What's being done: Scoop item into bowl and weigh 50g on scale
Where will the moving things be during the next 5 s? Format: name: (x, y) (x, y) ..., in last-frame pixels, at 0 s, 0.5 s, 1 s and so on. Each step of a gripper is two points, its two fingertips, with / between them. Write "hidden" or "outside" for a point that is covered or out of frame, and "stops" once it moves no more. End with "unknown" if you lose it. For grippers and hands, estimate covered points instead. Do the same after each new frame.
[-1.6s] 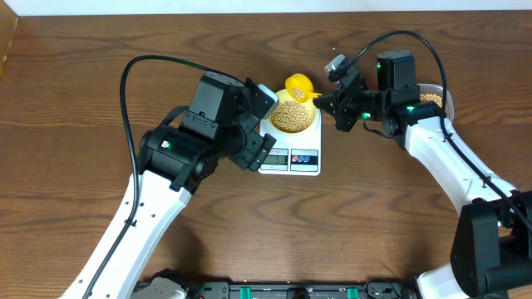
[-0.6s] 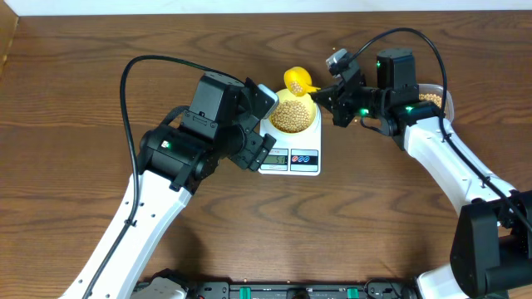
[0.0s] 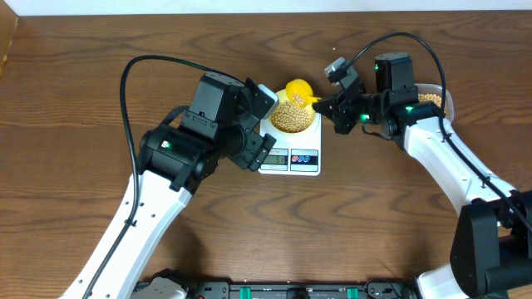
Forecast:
yellow plastic scoop: (302, 94) (352, 92) (403, 90) (436, 91) (442, 92) (446, 82) (436, 76) (372, 58) (314, 77) (295, 95) (293, 100)
robot's right gripper: (314, 106)/(314, 106) (328, 96)/(328, 96) (413, 100)/(413, 100) (441, 106)/(441, 106) (443, 110)/(443, 110) (453, 100)/(453, 100) (452, 96)/(452, 96) (365, 71)/(365, 71) (320, 90)/(320, 90) (304, 110)/(304, 110) (305, 112)/(305, 112)

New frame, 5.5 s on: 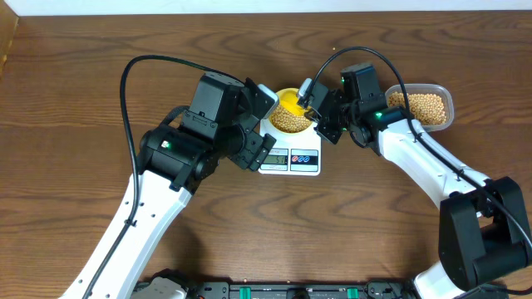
robot's right gripper: (307, 116)/(307, 116) (310, 117)/(310, 117) (305, 123)/(305, 123) (299, 132)/(299, 132) (304, 120)/(304, 120) (304, 117)/(304, 117) (307, 111)/(307, 111) (308, 111)/(308, 111) (308, 111)/(308, 111) (308, 111)/(308, 111) (307, 107)/(307, 107)

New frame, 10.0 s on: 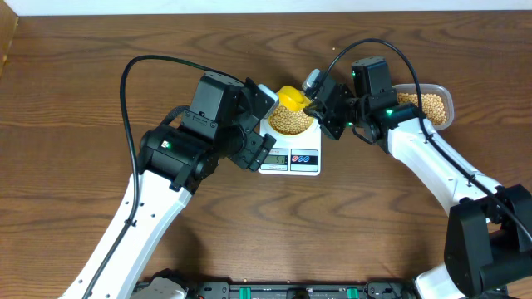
yellow plastic scoop: (293, 99) (300, 99) (301, 105) (303, 110) (302, 113) (300, 115) (298, 115) (294, 107) (296, 100) (297, 104) (298, 111)
robot's right gripper: (306, 111)/(306, 111) (311, 111)/(311, 111) (313, 115)/(313, 115) (315, 121)/(315, 121) (315, 123)/(315, 123) (310, 125)/(310, 125) (310, 125)/(310, 125) (305, 120)/(305, 120) (309, 110)/(309, 110) (312, 118)/(312, 118) (311, 122)/(311, 122)

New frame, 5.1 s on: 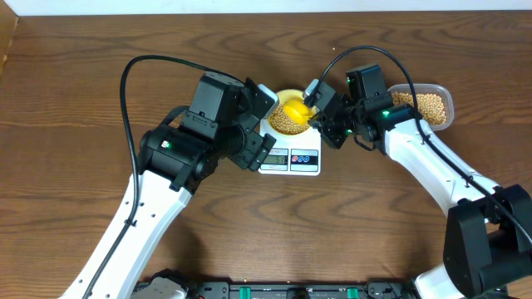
yellow plastic scoop: (298, 112) (290, 118) (289, 104) (292, 106) (293, 108) (292, 111) (288, 114) (290, 110) (291, 110) (292, 111) (289, 115)
robot's right gripper: (310, 123)/(310, 123) (301, 129)/(301, 129) (301, 115)/(301, 115) (304, 116)/(304, 116) (308, 121)/(308, 121) (304, 123)/(304, 123) (300, 125)/(300, 125) (301, 120)/(301, 120) (306, 113)/(306, 113) (311, 121)/(311, 121) (303, 129)/(303, 129)

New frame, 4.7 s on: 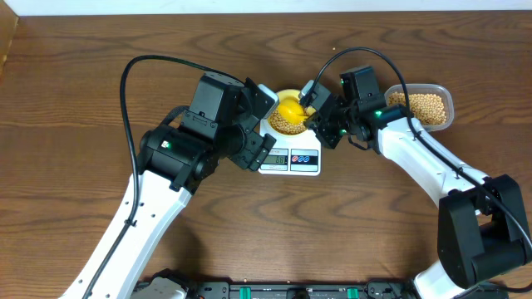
yellow plastic scoop: (293, 111) (286, 118) (293, 106) (293, 103) (293, 100) (293, 97) (296, 99) (293, 103) (289, 108) stops
robot's right gripper: (306, 124)/(306, 124) (300, 129)/(300, 129) (307, 117)/(307, 117) (311, 110)/(311, 110) (315, 106)/(315, 106) (306, 110)/(306, 110) (307, 111)/(307, 111) (305, 117)/(305, 117) (298, 125)/(298, 125) (298, 126)/(298, 126) (305, 120)/(305, 120)

